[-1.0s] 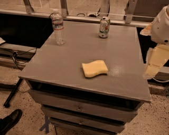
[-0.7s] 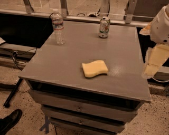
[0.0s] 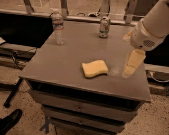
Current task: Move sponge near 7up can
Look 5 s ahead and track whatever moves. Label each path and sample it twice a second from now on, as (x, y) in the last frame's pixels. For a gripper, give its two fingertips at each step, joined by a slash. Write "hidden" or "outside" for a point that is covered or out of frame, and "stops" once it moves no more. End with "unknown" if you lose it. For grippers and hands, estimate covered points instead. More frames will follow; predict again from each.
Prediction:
yellow sponge: (95, 69) (95, 69) (95, 69) (95, 68) (98, 66) (111, 57) (124, 51) (122, 47) (121, 42) (117, 41) (113, 41)
robot gripper: (125, 76)/(124, 38) (113, 78)/(114, 43) (101, 80)/(105, 48) (97, 76)/(99, 57) (98, 73)/(100, 59) (110, 63)/(113, 50) (123, 56)/(126, 44) (121, 52)/(124, 41) (120, 47)/(123, 37) (116, 46)/(120, 36) (112, 45)/(115, 36)

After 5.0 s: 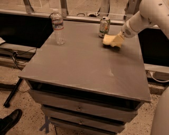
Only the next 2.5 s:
robot gripper: (112, 45)/(115, 36) (111, 44)/(115, 35) (111, 43)/(115, 34) (110, 45)/(117, 30) (114, 43)/(123, 26) (134, 41)/(143, 25)

